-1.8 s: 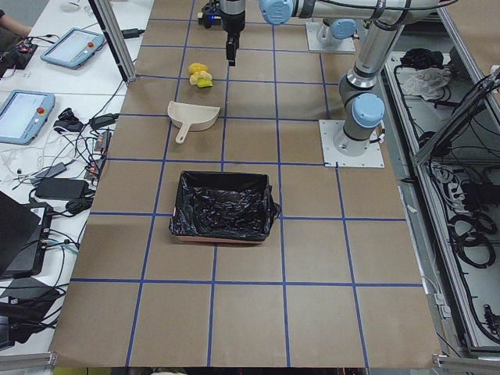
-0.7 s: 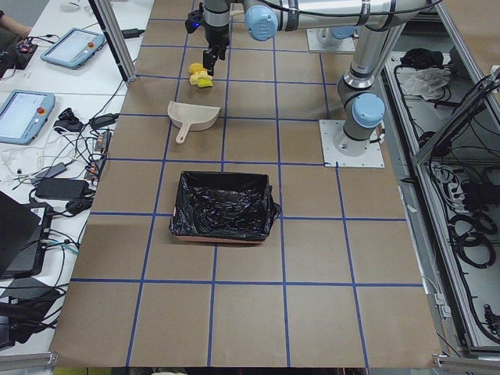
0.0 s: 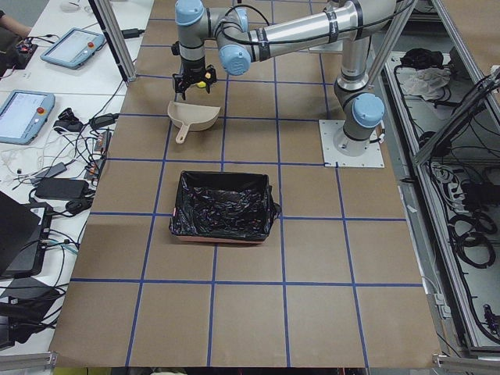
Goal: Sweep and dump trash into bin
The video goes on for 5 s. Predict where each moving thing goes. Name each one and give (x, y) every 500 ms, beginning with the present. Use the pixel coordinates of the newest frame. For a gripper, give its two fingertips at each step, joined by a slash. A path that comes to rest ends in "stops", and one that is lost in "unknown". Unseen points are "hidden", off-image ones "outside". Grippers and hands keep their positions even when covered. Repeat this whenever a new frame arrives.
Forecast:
beige hand brush with black bristles: (215, 18) (215, 18) (215, 18) (215, 18) (214, 17) (213, 21) (210, 27) (208, 34) (206, 41) (206, 50) (206, 58)
robot's left gripper: (186, 99)/(208, 92) (173, 107)/(196, 108) (175, 117)/(197, 119) (180, 127)/(200, 127) (180, 129)/(200, 130) (179, 131)/(199, 131) (179, 134)/(199, 134) (184, 136)/(195, 136) (184, 135)/(196, 135) (186, 132)/(196, 133) (190, 132)/(192, 132)
robot's right gripper: (239, 6)/outside (238, 11)/(238, 0) (237, 20)/(237, 10) (239, 22)/(239, 14) (239, 20)/(239, 18) (237, 18)/(237, 15) (234, 22)/(234, 19) (232, 35)/(232, 31) (231, 49)/(232, 45) (232, 59)/(233, 55) (232, 68)/(233, 64)

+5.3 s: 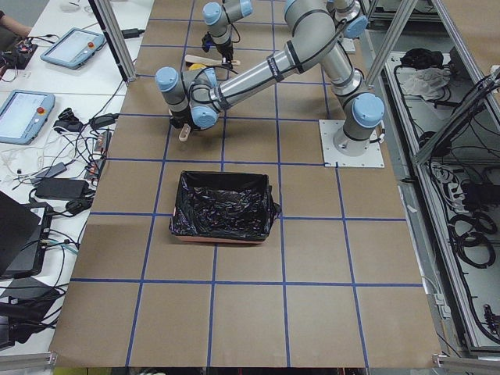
beige hand brush with black bristles: (206, 63) (205, 65) (204, 69) (204, 73) (204, 76) hidden hidden hidden hidden hidden hidden
robot's right gripper: (231, 71)/(232, 67) (230, 74)/(231, 70) (230, 79)/(231, 75) (230, 82)/(231, 79) (231, 87)/(233, 83) (231, 91)/(233, 88) (231, 97)/(232, 94) (230, 102)/(232, 99) (232, 106)/(233, 103) (234, 110)/(236, 108) (236, 114)/(237, 111)

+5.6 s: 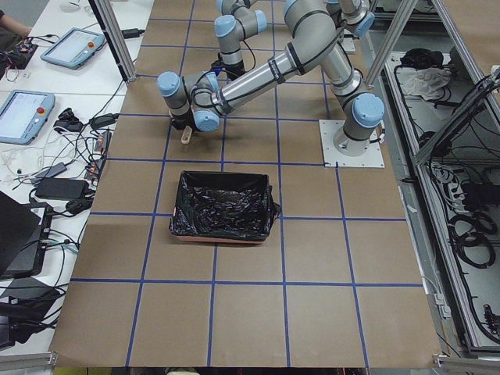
beige dustpan: (196, 118) (194, 117) (192, 116) (190, 117) (188, 119) (190, 126) (206, 151) (221, 175) (241, 193) (255, 199) (265, 199)
beige hand brush with black bristles: hidden hidden (214, 56) (212, 40) (211, 23) (210, 12) (211, 14) (212, 17) stops
yellow lemon-shaped toy: hidden hidden hidden hidden hidden (170, 115) (187, 139) (203, 164) (222, 183) (234, 192) (241, 196)
pale yellow croissant-shaped toy: hidden hidden hidden hidden hidden hidden hidden (214, 180) (229, 193) (240, 201) (247, 204)
yellow and green sponge: hidden hidden (195, 111) hidden hidden hidden hidden (225, 180) (241, 193) (251, 201) (257, 205)
robot's left gripper: (191, 133)/(193, 133) (191, 132)/(193, 132) (189, 130)/(191, 130) (189, 129)/(191, 129) (189, 133)/(191, 133) (192, 140)/(194, 140) (208, 158)/(210, 157) (236, 190)/(238, 189) (259, 213)/(262, 212) (276, 223)/(278, 222) (276, 222)/(279, 221)
robot's right gripper: (244, 104)/(245, 101) (244, 88)/(246, 85) (238, 56)/(240, 53) (237, 35)/(237, 31) (234, 17)/(234, 14) (233, 14)/(233, 11) (234, 16)/(234, 13) (236, 17)/(235, 15) (235, 19)/(235, 14) (235, 20)/(235, 12) (233, 16)/(233, 8)

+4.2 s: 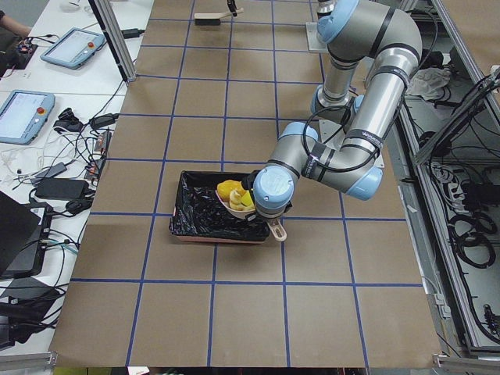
beige dustpan: (248, 198) (258, 199) (265, 200) (266, 201) (267, 202) (266, 202) (257, 188) (237, 154) (218, 120) (210, 115) (203, 112)
yellow lemon-shaped toy: (229, 189) (236, 193) (242, 196) (242, 197) (242, 198) (238, 193) (235, 190) stops
pale yellow croissant-shaped toy: (236, 199) (243, 202) (247, 204) (246, 203) (245, 202) (244, 199) stops
yellow and green sponge: (248, 199) (253, 202) (257, 205) hidden hidden hidden hidden hidden (254, 198) stops
robot's left gripper: (266, 218)/(269, 217) (278, 223)/(280, 222) (276, 223)/(279, 221) (275, 222)/(278, 221) (273, 221)/(276, 220) (272, 219)/(274, 218) (269, 215)/(272, 214) (247, 189)/(250, 188) (215, 141)/(218, 141) (195, 119)/(197, 120) (187, 125)/(189, 125)
robot's right gripper: (235, 19)/(235, 14) (235, 19)/(235, 12) (231, 10)/(231, 1) outside outside outside outside stops

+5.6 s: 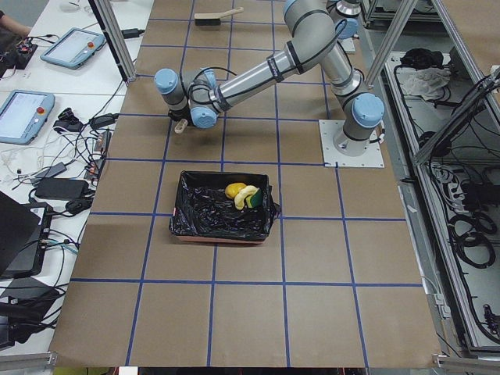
beige dustpan: (195, 109) (195, 111) (195, 113) (195, 115) (195, 117) stops
robot's left gripper: (189, 125)/(191, 125) (188, 125)/(190, 125) (189, 127)/(191, 127) (189, 128)/(191, 128) (189, 129)/(192, 130) (184, 129)/(197, 130) (181, 121)/(196, 121) (184, 100)/(200, 96) (197, 78)/(212, 66) (215, 70)/(227, 54) (227, 64)/(234, 48)

